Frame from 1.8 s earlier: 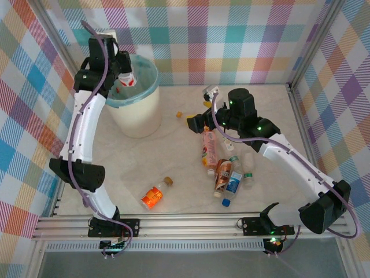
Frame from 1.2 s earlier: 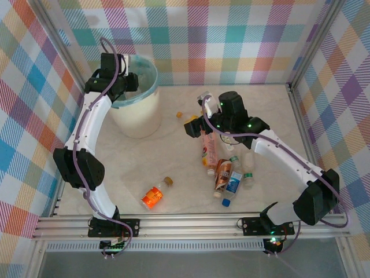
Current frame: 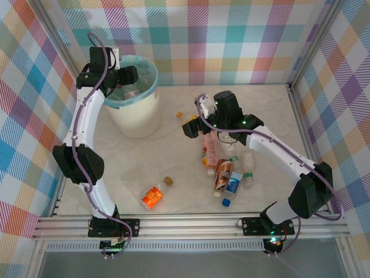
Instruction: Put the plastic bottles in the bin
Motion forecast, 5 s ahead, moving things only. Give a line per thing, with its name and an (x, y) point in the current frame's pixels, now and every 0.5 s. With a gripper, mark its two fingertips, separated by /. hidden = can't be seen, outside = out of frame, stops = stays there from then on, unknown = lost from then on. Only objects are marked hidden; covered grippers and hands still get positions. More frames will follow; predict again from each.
robot's left gripper: (118, 76)/(133, 74) (111, 72)/(127, 67) (143, 89)/(159, 90) (149, 108)/(164, 109) (146, 108)/(161, 109) (146, 108)/(162, 110) (147, 105)/(163, 105) (154, 105)/(169, 105) (164, 106)/(178, 103) (168, 105)/(182, 102) (164, 104)/(178, 101)
robot's right gripper: (183, 127)/(199, 117) (184, 127)/(200, 117) (199, 133)/(217, 128) (199, 151)/(217, 148) (199, 155)/(214, 153) (199, 150)/(212, 148) (200, 144)/(212, 142) (201, 142)/(211, 139) (203, 141)/(213, 137) (201, 148)/(218, 144) (200, 152)/(214, 149)

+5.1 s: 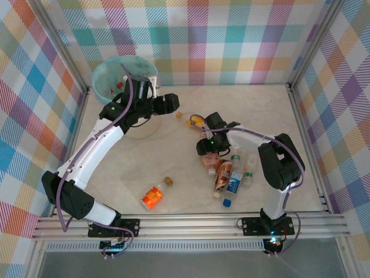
pink label bottle: (209, 150) (205, 142) (199, 141) (194, 138) (188, 130) (180, 114) (159, 76) (130, 66) (125, 84) (129, 87) (132, 85)
robot's left gripper: (163, 104)/(177, 101) (159, 103)/(175, 101) (178, 112)/(192, 111) (183, 116)/(197, 114) (187, 121)/(197, 120) (171, 95)/(183, 94) (142, 52)/(156, 49) (106, 48)/(120, 44) (118, 76)/(130, 73) (123, 83)/(134, 80) (119, 83)/(136, 78)
robot's right gripper: (201, 152)/(212, 149) (199, 142)/(208, 140) (190, 137)/(196, 133) (187, 138)/(192, 134) (186, 137)/(193, 131) (189, 123)/(204, 115) (206, 121)/(226, 114) (205, 122)/(224, 116) (202, 125)/(221, 120) (200, 129)/(218, 123) (199, 129)/(217, 124)

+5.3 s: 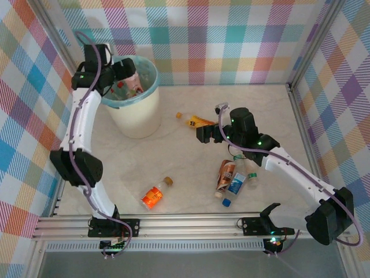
yellow label bottle: (196, 122) (196, 122) (196, 122) (196, 123) (196, 124) (196, 124) (196, 125) (196, 125) (198, 125) (194, 123) (181, 126)
robot's left gripper: (112, 72)/(129, 66) (118, 72)/(130, 67) (132, 82)/(142, 77) (118, 75)/(132, 69) (126, 120)/(142, 120) (125, 135)/(140, 135) (127, 133)/(143, 132) (129, 129)/(144, 128) (124, 128)/(140, 126) (130, 126)/(145, 122) (147, 115)/(158, 112)
robot's right gripper: (197, 129)/(215, 124) (195, 130)/(213, 125) (195, 130)/(213, 125) (191, 130)/(208, 122) (196, 130)/(209, 118) (198, 135)/(209, 122) (202, 127)/(209, 120) (197, 129)/(209, 118) (200, 134)/(207, 129) (198, 131)/(205, 127) (180, 136)/(184, 132)

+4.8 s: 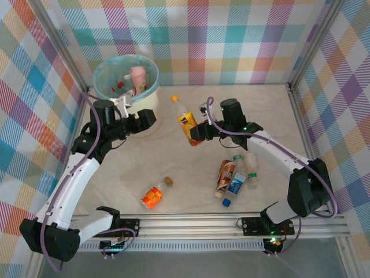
yellow label bottle: (187, 122) (171, 131) (167, 134) (152, 113) (129, 74) (123, 72) (122, 80) (121, 86) (122, 88) stops
robot's left gripper: (144, 119)/(156, 115) (148, 115)/(157, 112) (148, 113)/(157, 110) (150, 112)/(154, 111) (111, 58)/(118, 57) (93, 46)/(100, 44) (110, 64)/(117, 64) (114, 62)/(120, 63) (113, 63)/(120, 64) (109, 67)/(131, 69) (104, 64)/(124, 61)
robot's right gripper: (188, 133)/(193, 130) (172, 142)/(175, 137) (169, 145)/(171, 140) (168, 146)/(171, 139) (171, 130)/(183, 116) (176, 129)/(189, 115) (174, 130)/(187, 118) (175, 132)/(188, 120) (174, 132)/(188, 120) (175, 134)/(189, 123) (175, 138)/(188, 127)

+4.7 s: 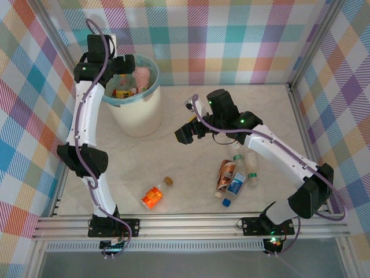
clear bottle with green band and white label: (235, 145) (235, 145) (235, 145) (235, 145) (235, 145) (235, 145) (234, 141) (226, 130) (212, 124) (204, 128) (194, 125)
robot's left gripper: (106, 62)/(128, 61) (118, 85)/(137, 84) (162, 124)/(177, 128) (163, 129)/(179, 130) (159, 132)/(175, 133) (159, 128)/(176, 130) (159, 129)/(177, 131) (171, 127)/(187, 129) (195, 126)/(207, 132) (200, 124)/(208, 130) (200, 121)/(208, 129)
robot's right gripper: (175, 134)/(188, 123) (180, 142)/(195, 133) (216, 150)/(235, 150) (226, 144)/(244, 144) (226, 139)/(242, 139) (225, 141)/(240, 140) (227, 139)/(238, 138) (224, 119)/(234, 119) (206, 112)/(212, 113) (201, 111)/(204, 110) (195, 118)/(196, 116)

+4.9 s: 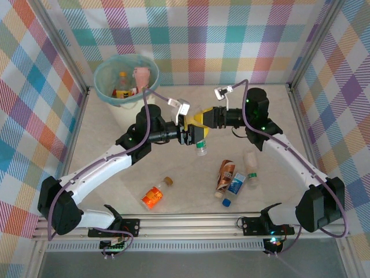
clear bottle with green band and white label: (198, 130) (177, 104) (155, 78) (133, 62) (121, 82) (126, 90) stops
clear bottle with green band: (251, 168) (251, 168) (251, 168) (251, 168) (251, 168) (251, 168) (251, 168) (251, 168) (251, 168) (251, 168) (249, 159)
robot's left gripper: (200, 121)/(208, 129) (200, 122)/(206, 130) (186, 103)/(197, 110) (118, 50)/(134, 49) (108, 68)/(123, 66) (115, 82)/(134, 79) (111, 72)/(127, 69) (148, 85)/(165, 88) (195, 120)/(209, 128) (199, 122)/(213, 129) (200, 120)/(214, 127)
robot's right gripper: (196, 117)/(197, 115) (196, 120)/(197, 116) (206, 100)/(218, 97) (203, 100)/(214, 102) (170, 110)/(181, 110) (172, 118)/(183, 119) (174, 120)/(185, 120) (213, 129)/(231, 131) (241, 160)/(262, 164) (244, 160)/(261, 164) (244, 158)/(256, 160)

